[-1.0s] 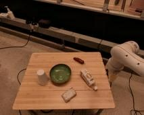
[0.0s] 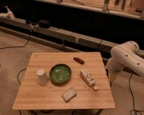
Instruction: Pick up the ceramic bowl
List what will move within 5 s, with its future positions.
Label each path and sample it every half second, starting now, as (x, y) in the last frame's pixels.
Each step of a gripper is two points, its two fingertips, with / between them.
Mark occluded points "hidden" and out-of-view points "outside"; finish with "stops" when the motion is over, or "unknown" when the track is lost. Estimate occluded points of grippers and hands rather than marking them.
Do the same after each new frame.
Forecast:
robot's right gripper: (111, 82)/(107, 69) (111, 82)/(107, 69) (111, 82)/(107, 69) (111, 81)/(107, 68) (105, 75)/(99, 63) (99, 74)/(91, 64) (98, 73)/(90, 64) (101, 69)/(92, 63) (95, 66)/(86, 60) (86, 64)/(78, 59) (79, 62)/(71, 58)

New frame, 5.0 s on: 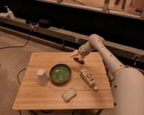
green ceramic bowl: (60, 74) (60, 74) (60, 74) (60, 74) (60, 74) (60, 74) (59, 74) (58, 74) (56, 72) (58, 68) (60, 66)
robot's right gripper: (79, 62)/(71, 58) (75, 67)/(67, 64) (75, 67)/(67, 64) (75, 68)/(67, 66) (75, 69)/(67, 67) (73, 70)/(65, 69) (72, 71)/(64, 71) (68, 72)/(65, 72) (68, 72)/(66, 72) (70, 68)/(68, 68) (73, 66)/(70, 66)

